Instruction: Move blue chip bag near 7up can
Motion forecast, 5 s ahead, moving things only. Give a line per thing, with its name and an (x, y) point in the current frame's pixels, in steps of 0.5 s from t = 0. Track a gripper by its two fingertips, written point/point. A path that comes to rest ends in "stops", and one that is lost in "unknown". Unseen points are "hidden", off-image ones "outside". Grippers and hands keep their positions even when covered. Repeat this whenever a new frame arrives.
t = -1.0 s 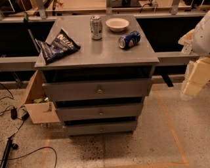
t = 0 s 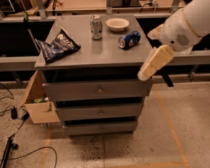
robot gripper: (142, 79)/(139, 76) (105, 65)/(102, 61) (98, 61)/(95, 56) (94, 63)/(91, 58) (81, 67)/(79, 63) (70, 70)/(68, 66) (64, 68)/(62, 64) (61, 65)/(59, 61) (56, 61)/(55, 58) (54, 58)/(53, 54) (52, 56)/(52, 52)

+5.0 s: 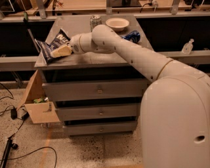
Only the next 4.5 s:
blue chip bag: (57, 47) (61, 45) (66, 43) (74, 40) (82, 38) (87, 39) (92, 41) (95, 42) stops
robot gripper: (52, 56)/(52, 52) (60, 52)/(60, 49) (68, 49)/(67, 46) (77, 45)/(76, 42) (85, 42)/(84, 40) (89, 42)/(88, 39) (89, 45)/(88, 42) (90, 45)/(89, 42) (94, 41)/(93, 37) (98, 38)/(96, 35)

